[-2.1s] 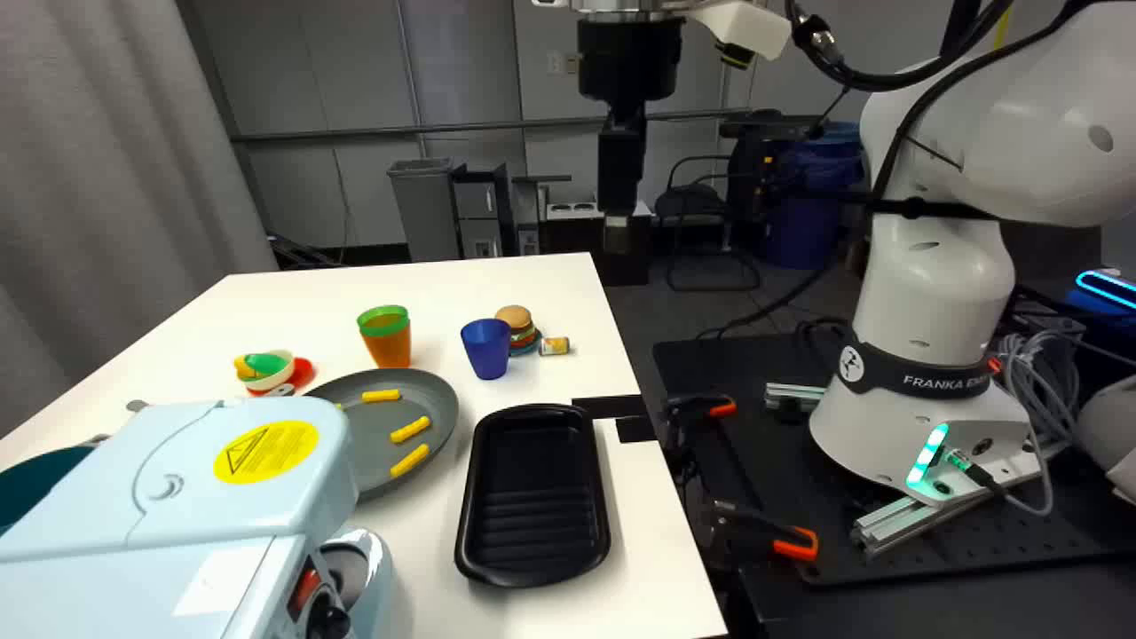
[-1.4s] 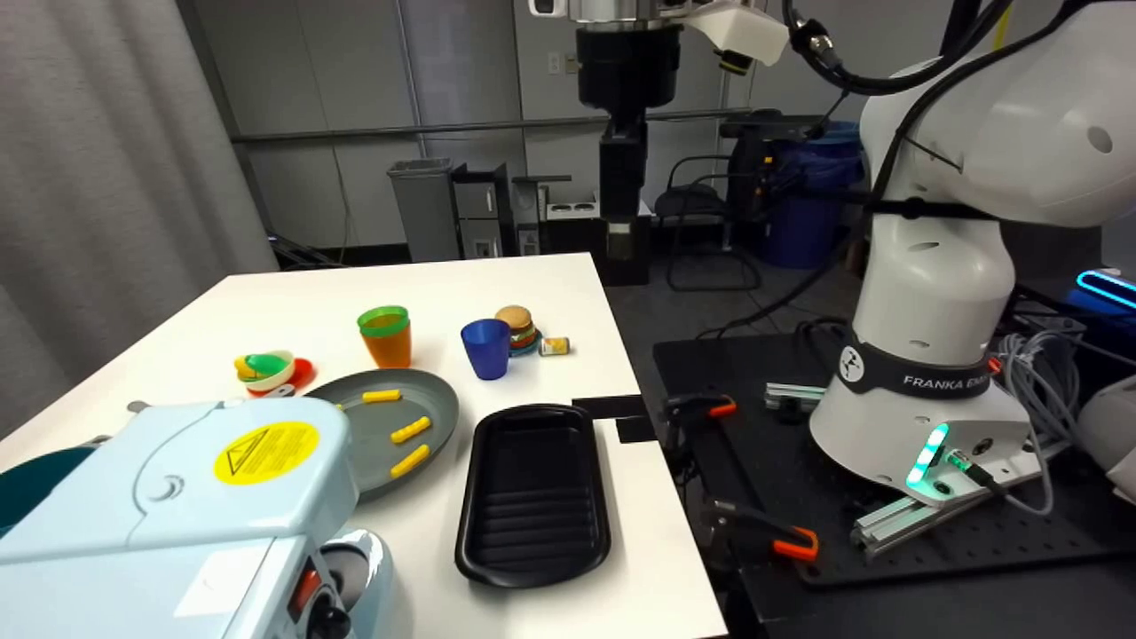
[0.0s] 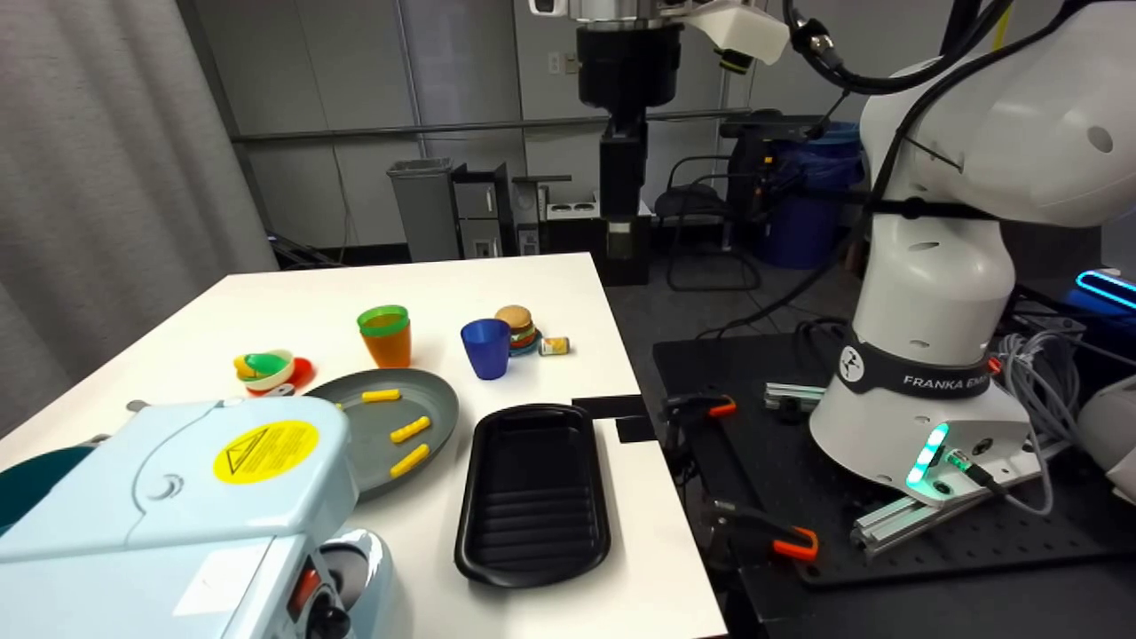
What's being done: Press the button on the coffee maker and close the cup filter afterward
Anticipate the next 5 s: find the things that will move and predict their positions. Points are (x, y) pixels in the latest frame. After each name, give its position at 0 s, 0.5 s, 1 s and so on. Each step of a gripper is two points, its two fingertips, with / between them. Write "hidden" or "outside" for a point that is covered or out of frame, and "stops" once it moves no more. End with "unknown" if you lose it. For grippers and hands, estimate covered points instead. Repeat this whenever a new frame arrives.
gripper: (626, 210)/(620, 251) (618, 203)/(610, 244) (617, 212)/(609, 253) (617, 242)/(615, 270) (605, 277)/(605, 279) (586, 304)/(586, 305) (562, 328)/(562, 329) (520, 360)/(521, 360) (476, 410)/(477, 411) (442, 426)/(442, 427) (432, 406)/(438, 428)

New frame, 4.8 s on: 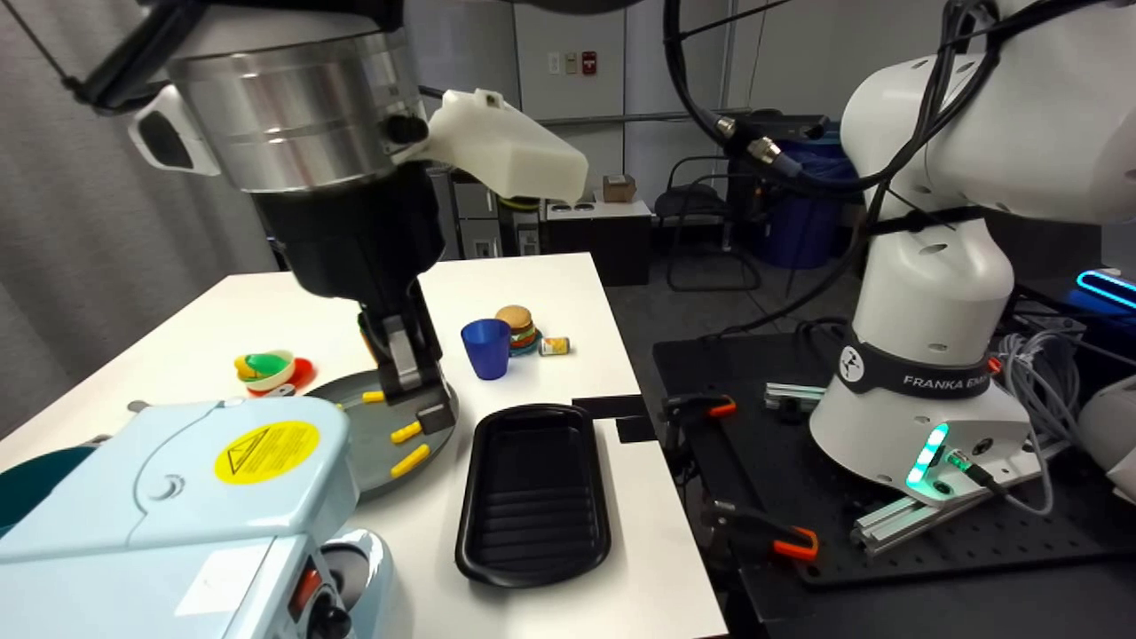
light blue filter cup: (291, 476) (291, 476) (291, 476) (291, 476) (291, 476) (291, 476) (291, 476) (291, 476) (291, 476) (343, 430) (343, 430)
gripper: (436, 419)/(437, 421) (431, 404)/(438, 428) (437, 418)/(438, 424) (385, 417)/(385, 419) (317, 435)/(317, 436) (242, 452)/(242, 453) (187, 444)/(186, 446) (162, 461)/(161, 462) (167, 482)/(166, 483) stops

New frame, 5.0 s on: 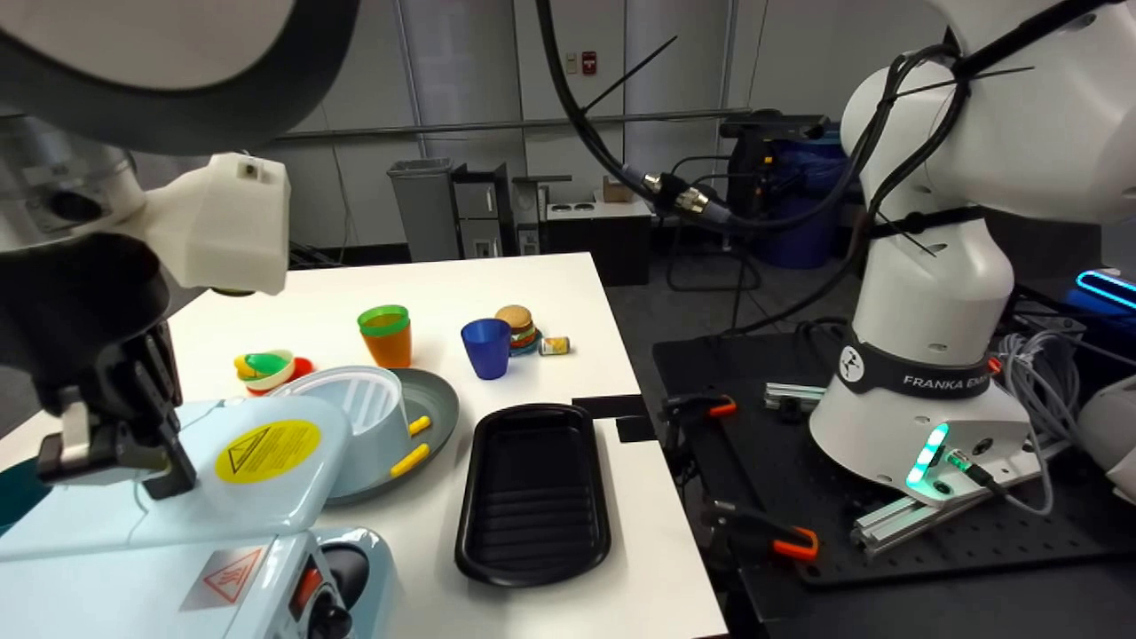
light blue filter cup: (343, 430) (343, 430) (343, 430) (343, 430) (343, 430) (343, 430) (343, 430) (342, 430) (335, 443) (319, 466) (306, 476)
gripper: (175, 483)/(174, 485) (253, 446)/(253, 447) (329, 381)/(328, 382) (351, 330)/(351, 331) (391, 324)/(391, 325) (402, 333)/(401, 334) (388, 354)/(387, 355) (372, 361)/(371, 362) (368, 373)/(367, 374) (349, 408)/(348, 409) (344, 409)/(343, 410)

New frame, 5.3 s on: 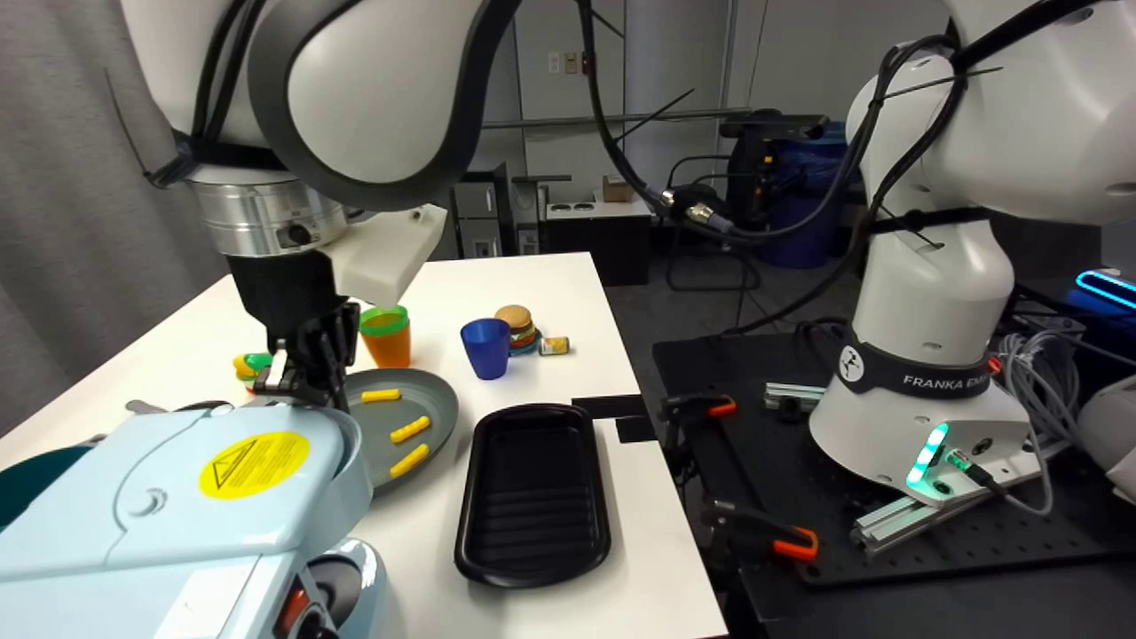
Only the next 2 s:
light blue coffee maker: (174, 541) (145, 574) stops
light blue filter cup: (300, 481) (259, 529) stops
gripper: (336, 418)/(336, 419) (324, 474)/(323, 475) (323, 485)/(322, 486) stops

